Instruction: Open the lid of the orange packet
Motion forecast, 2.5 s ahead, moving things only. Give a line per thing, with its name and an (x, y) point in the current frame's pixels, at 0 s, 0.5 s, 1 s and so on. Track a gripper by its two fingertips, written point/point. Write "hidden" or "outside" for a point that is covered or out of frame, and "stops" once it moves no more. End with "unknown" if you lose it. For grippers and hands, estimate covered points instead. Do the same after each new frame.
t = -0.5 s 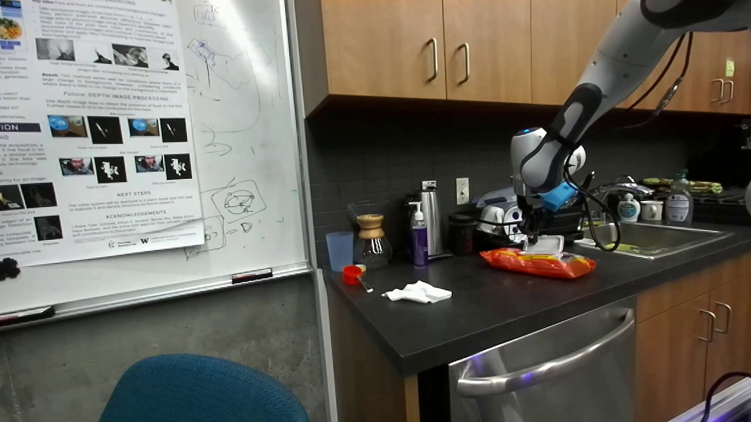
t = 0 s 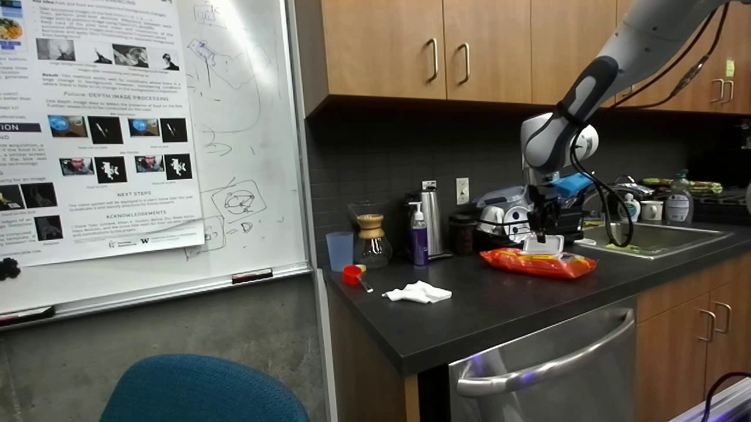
gripper: (552, 235)/(542, 242) (575, 226)/(559, 233) (596, 216)/(576, 220) stops

